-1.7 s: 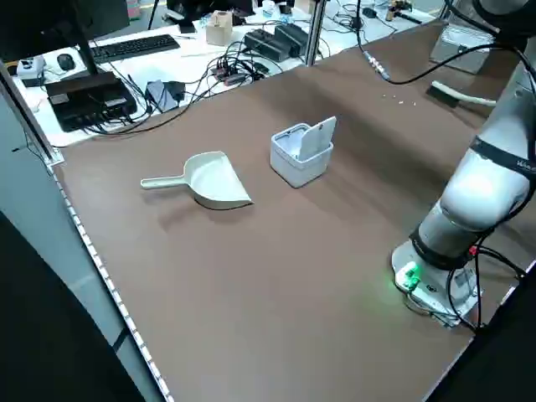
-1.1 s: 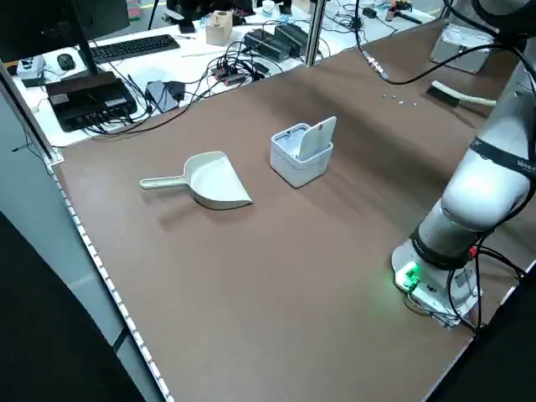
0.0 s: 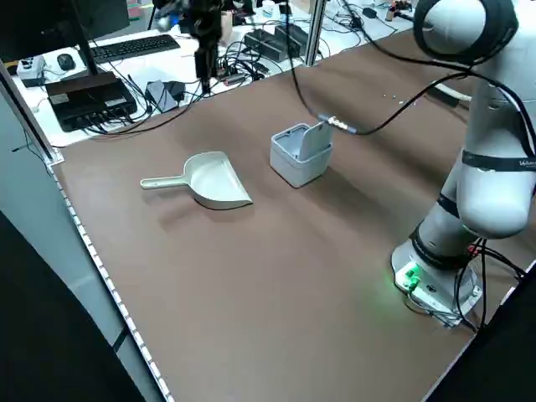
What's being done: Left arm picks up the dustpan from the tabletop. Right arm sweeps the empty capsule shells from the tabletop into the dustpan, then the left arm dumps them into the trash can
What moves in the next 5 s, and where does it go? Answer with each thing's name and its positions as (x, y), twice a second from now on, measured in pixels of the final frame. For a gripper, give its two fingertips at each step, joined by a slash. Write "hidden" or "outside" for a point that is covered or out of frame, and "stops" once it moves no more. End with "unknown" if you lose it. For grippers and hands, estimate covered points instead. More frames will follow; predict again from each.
pale green dustpan: (205, 180) (205, 180) (205, 180) (205, 180) (205, 180) (205, 180) (205, 180) (206, 182) (201, 178) (201, 148) (225, 113)
left gripper: (206, 94)/(202, 79) (193, 126)/(190, 110) (181, 158)/(178, 142) (169, 189)/(167, 171) (169, 194)/(167, 176) (165, 195)/(164, 177) (161, 196)/(160, 178) (160, 194)/(159, 181) (154, 188)/(154, 177) (153, 156)/(153, 145) (178, 120)/(178, 110)
right gripper: outside outside outside (477, 88)/(481, 78) (473, 97)/(477, 87) (471, 101)/(476, 92) (470, 104)/(474, 94) (470, 103)/(473, 96) (470, 102)/(472, 96) (468, 98)/(471, 91) (465, 92)/(467, 86)

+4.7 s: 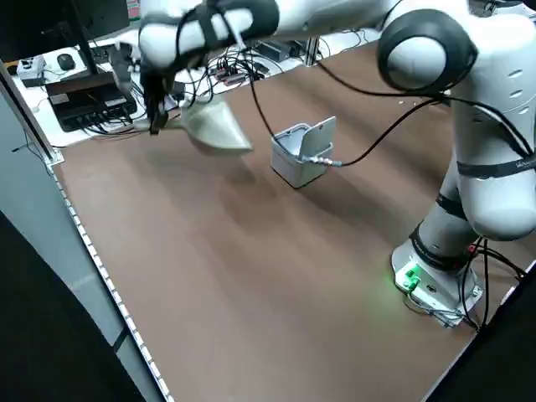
pale green dustpan: (203, 126) (245, 101) (287, 77) (328, 55) (347, 73) (366, 92) (371, 98) (376, 103) (379, 108) stops
white hand brush with dark bristles: hidden hidden hidden (445, 75) (439, 75) (433, 75) (429, 81) (425, 88) (421, 93) (414, 96) (406, 99)
left gripper: (154, 134)/(154, 123) (199, 108)/(199, 98) (244, 82)/(243, 72) (287, 59)/(286, 50) (310, 76)/(312, 67) (333, 93)/(337, 85) (341, 99)/(344, 91) (348, 103)/(351, 96) (354, 107)/(357, 100) stops
right gripper: (467, 95)/(470, 88) (462, 91)/(465, 84) (457, 87)/(460, 80) (452, 83)/(455, 76) (444, 82)/(448, 76) (437, 82)/(440, 75) (434, 88)/(437, 82) (431, 95)/(434, 88) (428, 101)/(430, 94) (421, 104)/(424, 98) (414, 108)/(417, 101)

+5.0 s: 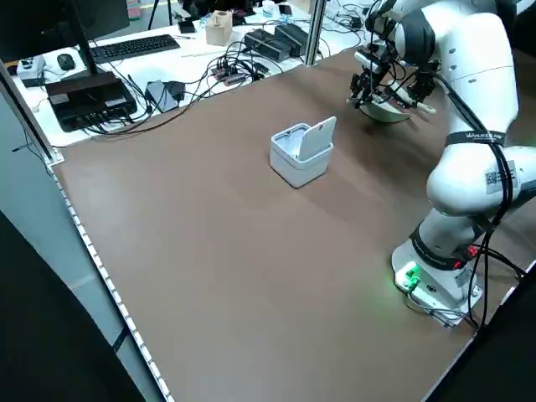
pale green dustpan: (381, 107) (381, 107) (381, 107) (381, 107) (381, 107) (381, 107) (381, 107) (381, 107) (379, 100) (374, 83) (369, 66)
left gripper: (357, 107)/(359, 100) (357, 107)/(359, 100) (357, 107)/(359, 100) (357, 107)/(359, 100) (357, 107)/(359, 100) (357, 107)/(359, 100) (357, 107)/(359, 100) (357, 107)/(359, 100) (354, 102)/(357, 94) (348, 87)/(350, 79) (342, 73)/(344, 65)
right gripper: (414, 108)/(417, 101) (412, 110)/(415, 103) (410, 112)/(413, 105) (408, 113)/(411, 106) (408, 111)/(412, 104) (409, 110)/(412, 103) (410, 106)/(413, 99) (412, 100)/(415, 93) (419, 94)/(422, 88) (432, 90)/(435, 83) (445, 85)/(448, 78)

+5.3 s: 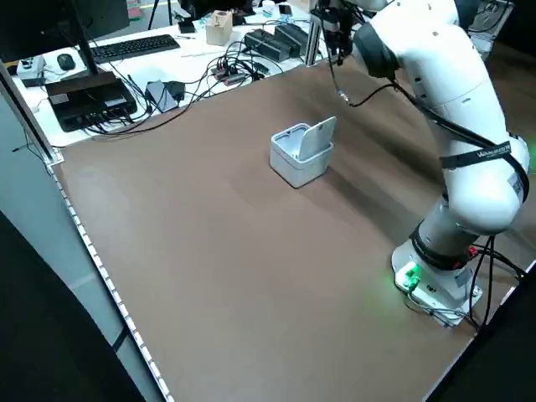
pale green dustpan: (367, 57) (348, 52) (329, 47) (314, 47) (302, 49) (290, 56) (280, 59) (271, 62) (265, 64) (264, 67) (264, 77)
small capsule shell: hidden hidden (325, 47) hidden hidden hidden hidden (270, 75) hidden hidden hidden
left gripper: (339, 65)/(340, 57) (314, 64)/(315, 55) (290, 63)/(290, 53) (271, 61)/(271, 51) (257, 59)/(257, 49) (244, 63)/(245, 53) (234, 67)/(235, 57) (226, 70)/(227, 60) (220, 71)/(222, 60) (217, 68)/(220, 57) (218, 66)/(221, 55)
right gripper: (452, 82)/(456, 75) (462, 89)/(465, 82) (472, 96)/(474, 89) (474, 97)/(477, 90) (472, 94)/(475, 87) (471, 97)/(474, 90) (470, 98)/(473, 92) (469, 99)/(472, 93) (468, 99)/(471, 93) (467, 99)/(469, 92) outside

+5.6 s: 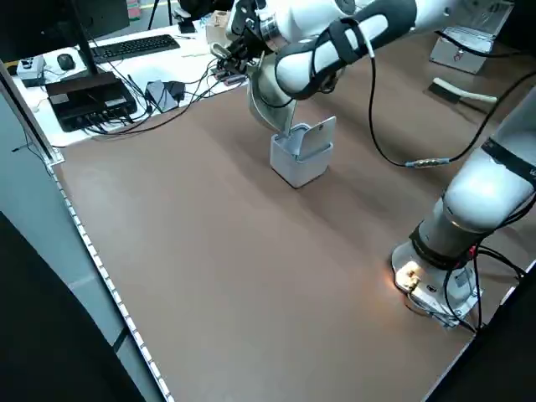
pale green dustpan: (264, 89) (270, 83) (274, 78) (273, 79) (271, 80) (268, 80) (258, 76) (248, 72) (238, 78) (229, 92) (219, 106)
left gripper: (219, 64)/(224, 54) (232, 53)/(236, 43) (242, 44)/(246, 35) (236, 45)/(240, 36) (231, 47)/(235, 37) (224, 49)/(228, 40) (212, 56)/(215, 46) (200, 62)/(202, 52) (190, 76)/(191, 65) (182, 95)/(183, 85) (174, 115)/(174, 104)

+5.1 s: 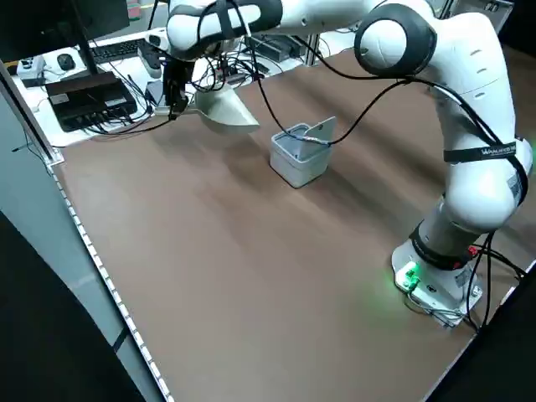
pale green dustpan: (217, 110) (215, 130) (213, 151) (210, 158) (210, 162) (210, 165) stops
left gripper: (172, 120)/(172, 110) (170, 143)/(170, 132) (169, 165)/(168, 154) (165, 174)/(164, 163) (164, 174)/(164, 163) (164, 172)/(164, 159) (164, 170)/(164, 155) (195, 108)/(195, 95) outside outside outside

